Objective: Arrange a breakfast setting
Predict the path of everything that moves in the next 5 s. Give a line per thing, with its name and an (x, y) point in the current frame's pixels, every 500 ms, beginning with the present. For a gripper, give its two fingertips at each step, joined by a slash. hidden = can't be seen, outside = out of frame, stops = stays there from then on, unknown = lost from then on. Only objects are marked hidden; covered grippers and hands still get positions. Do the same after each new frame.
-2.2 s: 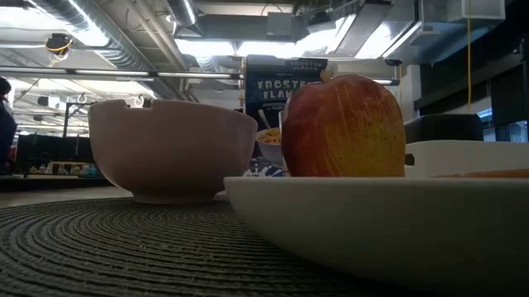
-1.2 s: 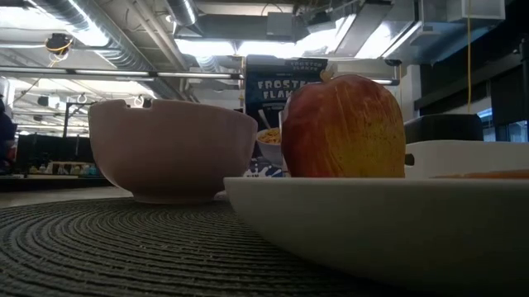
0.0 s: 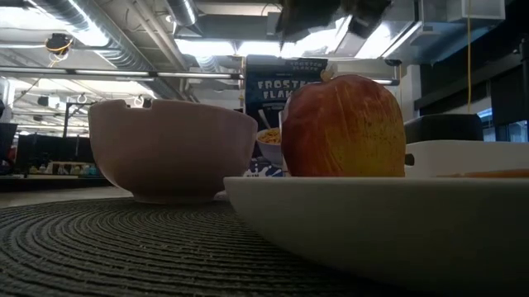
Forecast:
wooden utensil: (284, 17) (277, 78) (278, 133) (279, 164) (282, 174) (283, 177) hidden hidden hidden hidden hidden
robot's right gripper: (277, 12)/(275, 11) (262, 82)/(259, 81) (260, 139)/(258, 137) (263, 161)/(261, 159) (263, 180)/(260, 178) (263, 180)/(260, 178) (262, 177)/(255, 173) (265, 178)/(257, 173) (283, 107)/(276, 104) outside outside

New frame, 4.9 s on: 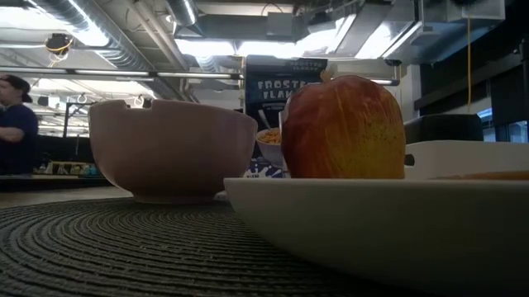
robot's left gripper: outside (170, 8)/(170, 4) outside (155, 22)/(154, 21) (137, 21)/(136, 21) (137, 33)/(137, 33) (131, 56)/(131, 56) (119, 62)/(119, 62) stops
robot's right gripper: outside outside outside outside outside (427, 12)/(426, 14) (422, 28)/(421, 30) (417, 61)/(417, 61) (421, 56)/(420, 58) stops

